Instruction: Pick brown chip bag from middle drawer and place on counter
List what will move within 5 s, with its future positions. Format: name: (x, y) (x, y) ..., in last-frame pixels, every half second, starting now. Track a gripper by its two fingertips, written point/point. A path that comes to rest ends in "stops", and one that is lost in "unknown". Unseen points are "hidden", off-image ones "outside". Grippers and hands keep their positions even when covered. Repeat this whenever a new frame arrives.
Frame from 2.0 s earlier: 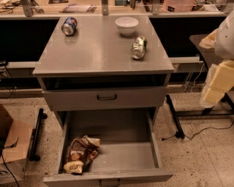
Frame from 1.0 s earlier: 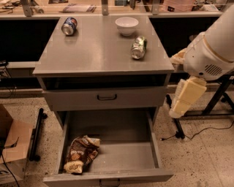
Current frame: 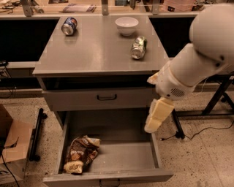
robot gripper: (149, 130)/(148, 81) (127, 143)/(128, 98) (109, 149)/(113, 110) (110, 149)/(114, 110) (103, 150)/(111, 114) (94, 150)/(104, 122) (87, 151)/(97, 129) (83, 152)/(92, 134) (82, 149)/(89, 139) (90, 139)/(89, 136) (94, 131)/(93, 129)

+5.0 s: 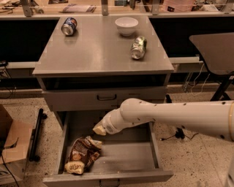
brown chip bag: (83, 154) (83, 154) (83, 154) (83, 154) (83, 154) (83, 155) (82, 155) (82, 155) (83, 153) (86, 145) (89, 134)
robot gripper: (94, 131)/(93, 129) (100, 117)/(99, 115) (101, 120)/(100, 118) (96, 134)/(97, 128) (85, 152)/(93, 139) (84, 156)/(95, 138) (86, 154)/(92, 144) (89, 149)/(90, 144) (90, 142)/(91, 138) (92, 135)/(93, 130) (95, 123)/(95, 117)

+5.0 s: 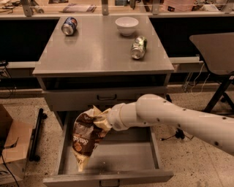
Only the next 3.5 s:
brown chip bag: (89, 134) (99, 102) (105, 62) (108, 36) (103, 28) (97, 20) (88, 13) (85, 17)
robot gripper: (95, 123)/(95, 117) (103, 88)/(103, 81) (107, 45)/(107, 37) (108, 16)/(109, 8) (102, 8)/(104, 3) (95, 2)/(97, 0) (84, 0)/(88, 0) (83, 0)/(86, 0)

